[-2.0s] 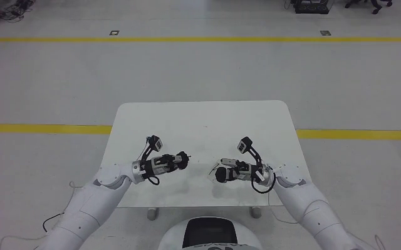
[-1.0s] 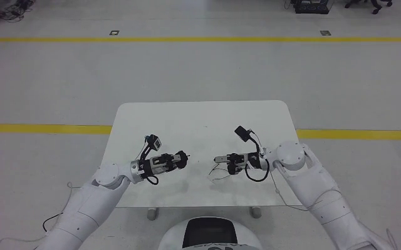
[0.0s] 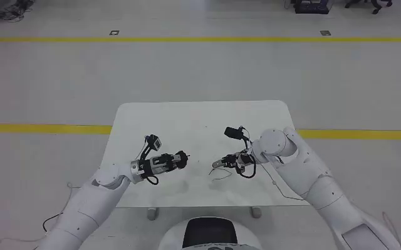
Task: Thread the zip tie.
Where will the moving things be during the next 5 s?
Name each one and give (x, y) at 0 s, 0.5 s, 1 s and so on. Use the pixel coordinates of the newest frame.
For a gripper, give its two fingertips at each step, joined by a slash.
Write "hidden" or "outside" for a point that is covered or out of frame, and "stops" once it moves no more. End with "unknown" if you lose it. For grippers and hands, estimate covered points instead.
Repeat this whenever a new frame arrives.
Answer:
robot's right gripper: (212, 165)/(237, 168) (214, 165)/(242, 164) (214, 169)/(242, 166) (214, 168)/(243, 164) (216, 167)/(245, 159) (212, 170)/(240, 159) (213, 169)/(238, 155) (213, 174)/(229, 150) (213, 175)/(225, 148) (215, 182)/(224, 153) (216, 183)/(223, 157)

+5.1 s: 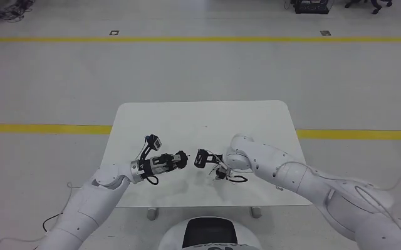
black zip tie: (222, 177) (222, 177) (222, 177) (221, 179) (220, 181) (220, 181) (221, 180) (220, 178) (218, 173) (216, 169) (215, 166)
robot's right gripper: (215, 182)/(222, 159) (218, 181)/(222, 165) (218, 182)/(221, 171) (216, 187)/(220, 174) (216, 186)/(219, 173) (216, 184)/(219, 175) (217, 183)/(218, 178) (218, 181)/(218, 181) (217, 174)/(217, 174) (215, 165)/(215, 165) (212, 166)/(212, 166)

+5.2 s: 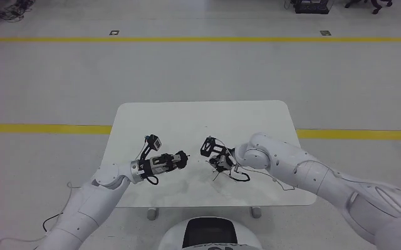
black zip tie: (214, 165) (216, 166) (212, 144) (213, 141) (214, 133) (212, 134) (208, 136) (205, 137) (203, 136) (200, 136) (199, 136)
black zip tie: (179, 158) (179, 158) (179, 158) (179, 157) (186, 159) (188, 159) (187, 156) stops
robot's left gripper: (187, 157)/(187, 157) (187, 157)/(187, 157) (187, 157)/(187, 157) (186, 155)/(186, 155) (193, 157)/(193, 156) (195, 156)/(195, 156) (194, 152)/(194, 152) stops
robot's right gripper: (211, 165)/(211, 165) (212, 166)/(212, 165) (211, 142)/(211, 142) (212, 138)/(212, 138) (214, 130)/(214, 130) (212, 131)/(212, 131) (207, 132)/(207, 132) (206, 134)/(206, 134) (204, 133)/(204, 133) (201, 133)/(201, 133) (200, 133)/(200, 133)

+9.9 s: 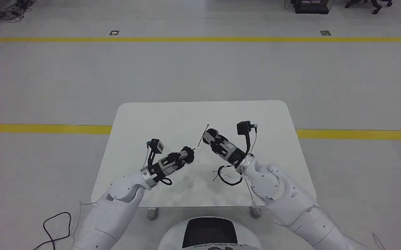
black zip tie: (203, 136) (204, 135) (204, 134) (204, 135) (203, 139) (202, 142) (199, 142) stops
robot's left gripper: (192, 151)/(192, 150) (192, 151)/(192, 150) (193, 150)/(193, 150) (191, 158)/(191, 158) stops
robot's right gripper: (203, 132)/(204, 132) (205, 131)/(205, 131) (205, 131)/(205, 131) (205, 131)/(205, 131) (203, 136)/(204, 136) (203, 139)/(203, 139) (200, 139)/(200, 139) stops

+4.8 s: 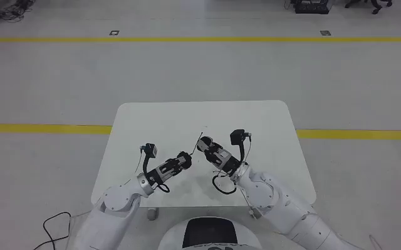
robot's right gripper: (198, 140)/(198, 140) (198, 140)/(198, 140) (198, 140)/(198, 140) (197, 140)/(198, 140) (197, 140)/(198, 140) (197, 140)/(197, 140) (197, 141)/(198, 141) (198, 144)/(198, 143) (197, 146)/(197, 146) stops

